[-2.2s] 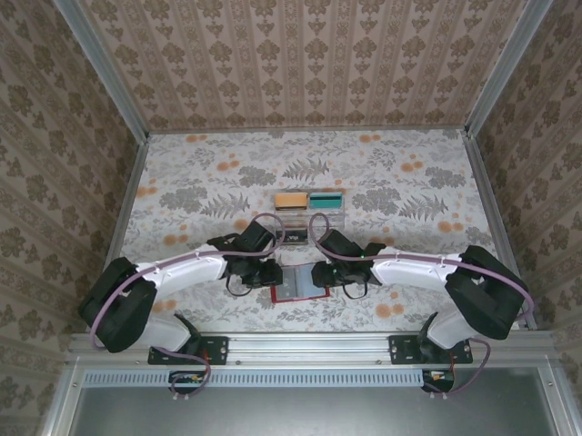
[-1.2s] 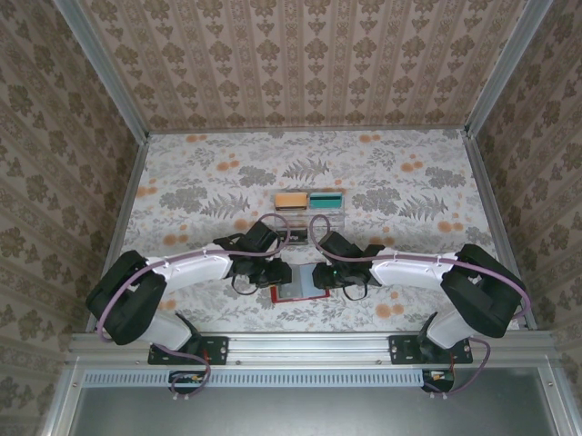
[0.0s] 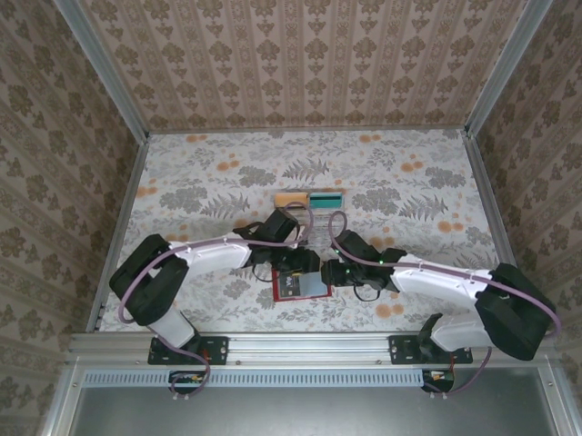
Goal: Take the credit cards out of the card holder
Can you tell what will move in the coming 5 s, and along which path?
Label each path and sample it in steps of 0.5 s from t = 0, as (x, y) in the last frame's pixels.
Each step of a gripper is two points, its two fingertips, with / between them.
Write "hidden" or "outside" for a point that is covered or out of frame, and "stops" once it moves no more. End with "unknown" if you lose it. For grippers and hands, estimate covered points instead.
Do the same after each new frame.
robot's left gripper: (307, 271)/(318, 270) (300, 270)/(308, 269) (278, 279)/(278, 279) (280, 281)/(280, 281) stops
robot's right gripper: (324, 275)/(335, 274) (324, 270)/(335, 270) (304, 275)/(310, 275) (301, 279)/(306, 279) (298, 280)/(303, 280) (298, 281)/(303, 281) (302, 281)/(302, 281) stops

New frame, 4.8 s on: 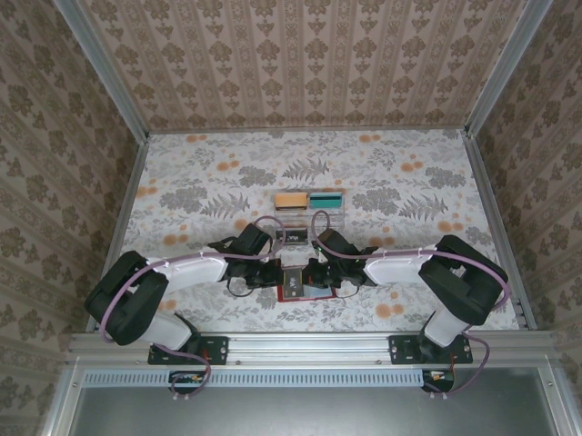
black VIP card: (294, 282) (298, 280) (301, 279) (304, 278) (313, 273) (327, 265) (317, 236) (306, 222) (297, 231) (292, 234) (292, 234)
robot's left gripper: (282, 283)/(282, 283) (282, 283)/(282, 283) (282, 282)/(283, 282) (283, 282)/(283, 282) (283, 282)/(283, 282) (280, 277)/(285, 276) (255, 245)/(280, 237) (237, 238)/(261, 226) (231, 241)/(256, 229) stops
robot's right gripper: (302, 281)/(302, 281) (308, 275)/(309, 275) (305, 278)/(310, 280) (306, 277)/(306, 277) (326, 271)/(326, 271) (333, 263)/(334, 263) (326, 226)/(326, 226) (306, 224)/(306, 224) (296, 234)/(296, 234) (290, 231)/(290, 231) (290, 233)/(290, 233)

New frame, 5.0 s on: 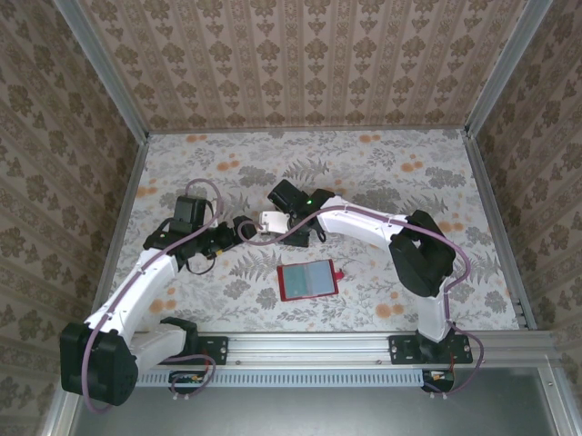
robot's left gripper: (229, 244)/(253, 231) (229, 244)/(253, 231) (229, 245)/(253, 232) (229, 246)/(253, 233) (229, 246)/(253, 232) (230, 249)/(254, 236) (251, 264)/(269, 255) (273, 276)/(286, 270) (280, 280)/(291, 276) (283, 283)/(293, 279) (288, 282)/(298, 278)
robot's right gripper: (290, 233)/(290, 233) (294, 231)/(294, 231) (295, 230)/(295, 230) (295, 236)/(296, 230) (295, 236)/(297, 226) (298, 227)/(303, 216) (313, 230)/(316, 227) (328, 271)/(333, 270) (326, 275)/(329, 274) (325, 279)/(329, 278) (325, 281)/(329, 280)

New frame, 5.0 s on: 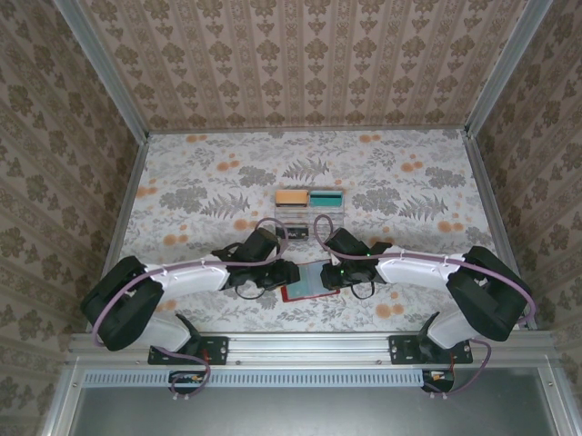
red card holder: (309, 280) (309, 280) (311, 280) (313, 280) (312, 279) (311, 279) (311, 279) (311, 279) (310, 279) (302, 280) (291, 282)
teal card: (296, 282) (296, 282) (299, 280) (300, 280) (299, 280) (298, 280) (299, 280) (299, 280) (297, 280) (290, 281) (278, 284)
robot's left gripper: (288, 281)/(298, 278) (285, 282)/(295, 279) (286, 284)/(295, 281) (293, 280)/(303, 278) (283, 282)/(294, 280) (287, 281)/(297, 279) (287, 283)/(298, 281) (292, 281)/(303, 279) (295, 279)/(306, 278) (284, 279)/(291, 277) (268, 277)/(275, 275)
robot's right gripper: (325, 281)/(329, 280) (324, 281)/(328, 281) (324, 281)/(328, 281) (322, 282)/(326, 281) (330, 275)/(339, 273) (330, 279)/(336, 278) (330, 279)/(336, 278) (330, 279)/(336, 278) (330, 279)/(337, 278) (312, 273)/(315, 272) (308, 272)/(314, 270)

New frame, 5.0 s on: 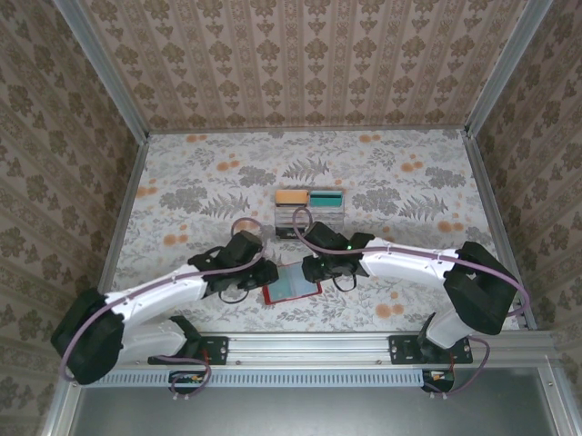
teal card: (278, 284) (278, 284) (278, 284) (278, 284) (278, 284) (279, 284) (280, 284) (285, 282) (292, 280) (296, 278) (301, 278)
robot's left gripper: (268, 277)/(275, 275) (255, 288)/(259, 286) (257, 287)/(261, 285) (261, 281)/(269, 277) (266, 283)/(273, 279) (265, 283)/(271, 280) (268, 284)/(274, 281) (274, 278)/(279, 276) (293, 269)/(298, 268) (290, 265)/(295, 264) (275, 271)/(281, 269)
robot's right gripper: (308, 272)/(314, 271) (287, 282)/(290, 281) (287, 286)/(289, 285) (288, 285)/(290, 285) (288, 286)/(290, 285) (288, 286)/(290, 285) (288, 286)/(290, 285) (287, 286)/(292, 284) (306, 270)/(313, 269) (307, 272)/(315, 270) (309, 269)/(320, 268)

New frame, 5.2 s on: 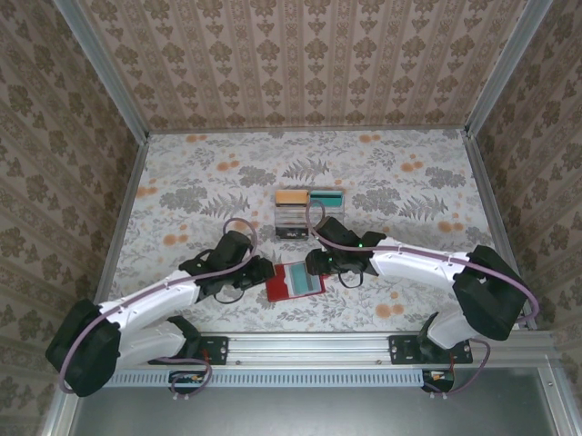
teal card: (303, 278) (302, 278) (300, 279) (297, 279) (292, 279) (289, 280) (289, 280) (297, 281) stops
robot's left gripper: (267, 274)/(273, 272) (264, 282)/(269, 280) (265, 283)/(270, 281) (266, 284)/(272, 282) (267, 284)/(272, 282) (268, 284)/(273, 282) (268, 284)/(273, 282) (271, 279)/(276, 277) (263, 283)/(267, 281) (258, 292)/(262, 290) (260, 292)/(264, 290)
robot's right gripper: (311, 265)/(321, 264) (306, 274)/(316, 272) (304, 276)/(310, 275) (300, 271)/(307, 270) (293, 273)/(300, 272) (284, 274)/(292, 273) (277, 275)/(288, 274) (289, 272)/(302, 270) (297, 277)/(311, 275) (300, 278)/(313, 277) (295, 280)/(307, 278)

